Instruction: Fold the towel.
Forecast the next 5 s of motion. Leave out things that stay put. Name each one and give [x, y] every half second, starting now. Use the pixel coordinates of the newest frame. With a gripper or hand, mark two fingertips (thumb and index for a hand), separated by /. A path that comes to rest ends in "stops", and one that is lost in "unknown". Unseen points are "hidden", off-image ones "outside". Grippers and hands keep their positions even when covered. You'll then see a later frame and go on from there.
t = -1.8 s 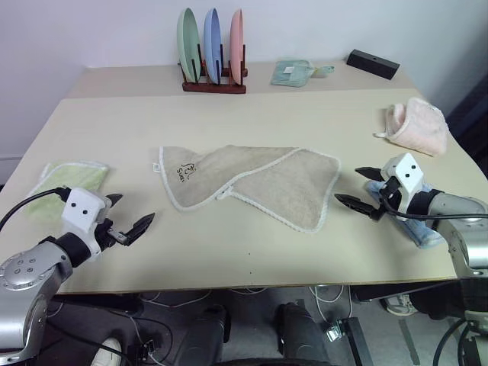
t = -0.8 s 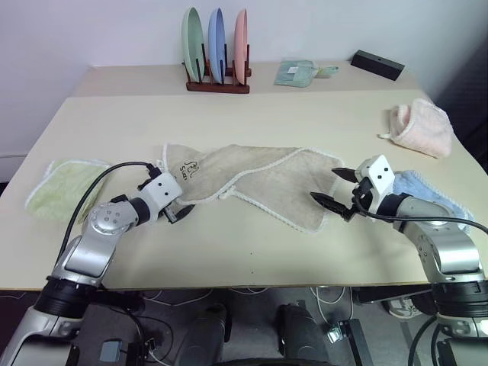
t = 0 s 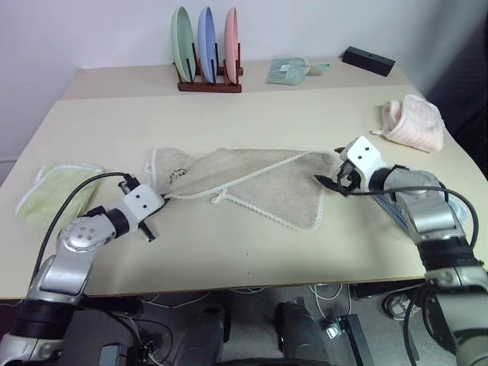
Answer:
beige towel with white trim: [247, 181] [241, 183] [237, 183] [225, 132] [217, 124] [224, 195] stops
left gripper: [167, 197]/[170, 199] [159, 204]/[162, 206] [155, 209]/[159, 211] [124, 143]/[127, 146] [104, 135]/[106, 138] [116, 219]/[119, 223] [122, 211]/[125, 214] [127, 205]/[135, 211] [102, 181]/[124, 186] [110, 168]/[135, 176] [184, 184]/[202, 202]
right gripper: [334, 150]/[313, 175] [329, 145]/[316, 162] [321, 146]/[316, 153] [327, 89]/[325, 93] [336, 95]/[334, 100] [336, 186]/[333, 191] [327, 174]/[324, 179] [314, 164]/[309, 174] [321, 152]/[312, 168] [337, 147]/[319, 168] [326, 187]/[321, 200]
human hand: outside outside outside outside outside [456, 107]/[458, 114] [454, 111]/[457, 118] [454, 111]/[457, 118] [454, 110]/[457, 118] [462, 108]/[465, 115] [470, 90]/[476, 96]

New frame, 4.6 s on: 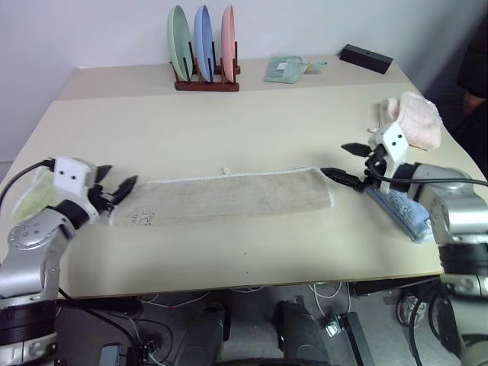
beige towel with white trim: [223, 198] [223, 198] [223, 198] [228, 198] [260, 196] [255, 197] [248, 198] [241, 199] stops
left gripper: [113, 165]/[138, 175] [202, 188]/[218, 209] [223, 202]/[237, 226] [223, 203]/[239, 228] [225, 199]/[240, 223] [224, 198]/[239, 222] [219, 198]/[235, 220] [215, 198]/[232, 219] [184, 219]/[213, 227] [176, 209]/[187, 210] [177, 199]/[182, 199]
right gripper: [341, 146]/[320, 169] [322, 197]/[322, 208] [309, 191]/[311, 198] [322, 186]/[324, 191] [349, 169]/[350, 173] [318, 173]/[320, 177] [298, 178]/[298, 181] [277, 182]/[277, 186] [276, 171]/[268, 189] [268, 158]/[257, 192] [264, 165]/[254, 202]
human hand: [464, 108]/[467, 114] [472, 86]/[478, 91] [461, 99]/[465, 106] [459, 106]/[463, 113] [454, 105]/[457, 112] [455, 106]/[458, 114] [455, 107]/[458, 114] [455, 108]/[458, 114] [454, 108]/[457, 114] [461, 112]/[464, 119] [461, 112]/[464, 119]

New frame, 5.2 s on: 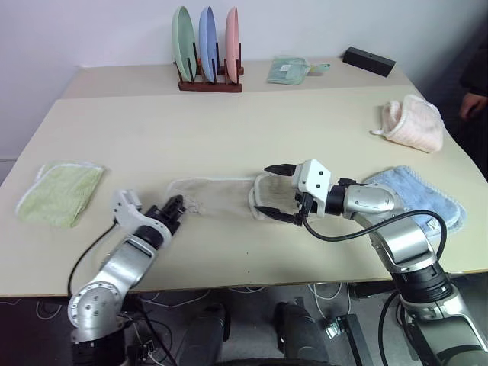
beige towel with white trim: [241, 199] [190, 185] [210, 195] [210, 196] [210, 196] [208, 197] [206, 198] [251, 194] [327, 187] [403, 181] [433, 167]
left gripper: [178, 196]/[183, 196] [153, 160]/[157, 162] [225, 202]/[230, 206] [201, 189]/[215, 199] [197, 178]/[201, 181] [183, 190]/[186, 193] [168, 202]/[171, 204] [181, 200]/[183, 203] [203, 195]/[206, 198] [226, 190]/[228, 192] [230, 194]/[233, 197]
right gripper: [264, 169]/[254, 207] [273, 171]/[262, 207] [275, 175]/[264, 208] [268, 177]/[260, 198] [220, 177]/[220, 180] [234, 186]/[224, 190] [248, 194]/[229, 201] [287, 193]/[270, 199] [354, 190]/[344, 196] [421, 187]/[418, 193] [451, 169]/[449, 175]
human hand: [461, 111]/[464, 119] [461, 112]/[465, 120] [459, 111]/[462, 118] [457, 111]/[460, 118] [454, 110]/[457, 117] [451, 109]/[454, 116] [448, 108]/[451, 115] [446, 106]/[449, 114] [448, 104]/[451, 112] [450, 103]/[453, 109] outside

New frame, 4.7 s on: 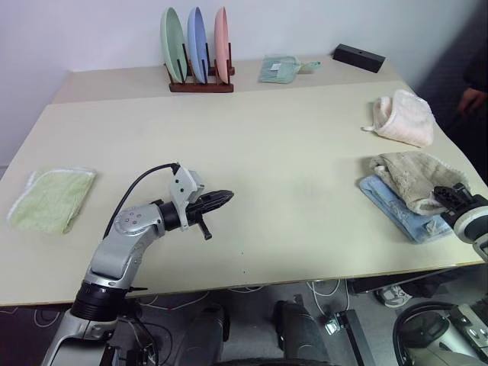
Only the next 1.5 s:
beige towel with white trim: [419, 181] [443, 159] [429, 193] [429, 192]
left gripper: [232, 191]/[234, 194] [229, 197]/[232, 199] [227, 198]/[230, 201] [207, 180]/[210, 182]
right gripper: [435, 188]/[433, 194] [462, 157]/[460, 164] [444, 194]/[442, 200] [445, 143]/[447, 154]
human hand: [459, 107]/[462, 114] outside outside [472, 109]/[476, 116]

